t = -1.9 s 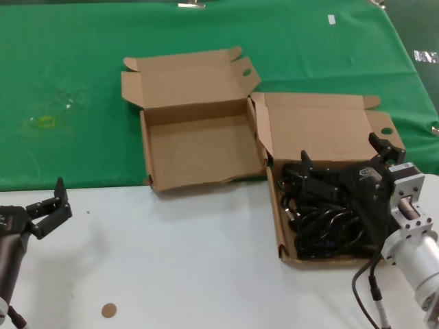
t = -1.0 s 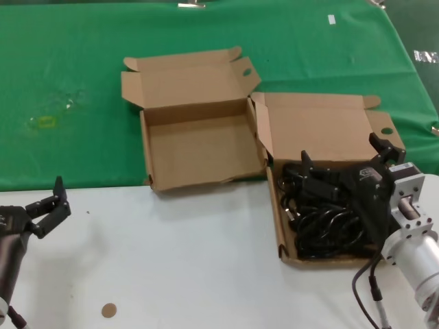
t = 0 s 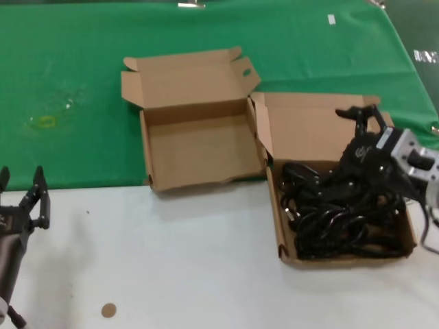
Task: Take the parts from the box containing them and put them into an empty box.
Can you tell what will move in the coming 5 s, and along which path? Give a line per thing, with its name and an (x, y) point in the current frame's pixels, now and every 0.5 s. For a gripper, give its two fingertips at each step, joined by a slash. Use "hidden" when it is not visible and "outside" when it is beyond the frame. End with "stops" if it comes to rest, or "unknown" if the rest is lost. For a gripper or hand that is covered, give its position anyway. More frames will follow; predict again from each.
black bundled power cord: (346, 219) (346, 219) (346, 219) (346, 219) (346, 218) (344, 213) (339, 196) (308, 165) (246, 148) (220, 142) (193, 136)
robot's left gripper: (6, 174)/(45, 172) (19, 171)/(33, 170) (23, 170)/(30, 170) stops
robot's right gripper: (304, 172)/(339, 113) (342, 187)/(343, 117) (375, 227)/(352, 161) (372, 236)/(349, 178) (363, 225)/(348, 183) (354, 213)/(347, 194) (352, 194)/(350, 187) (321, 155)/(320, 150) (243, 137)/(242, 131) (199, 131)/(199, 126) (200, 128)/(199, 123)

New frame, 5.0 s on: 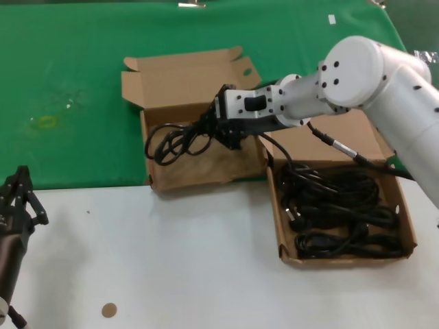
black bundled power cord: (193, 136) (197, 143) (199, 147) stops
robot's left gripper: (23, 170)/(29, 170) (23, 170)/(29, 170) (23, 170)/(30, 170) (17, 171)/(36, 170) (5, 174)/(46, 172) outside/(58, 176) outside/(62, 178) stops
robot's right gripper: (200, 128)/(199, 123) (205, 125)/(204, 115) (206, 134)/(203, 104) (191, 149)/(196, 100) (189, 155)/(214, 97) (209, 152)/(252, 103) (250, 150)/(306, 117) (302, 155)/(366, 137) (306, 156)/(371, 139) stops

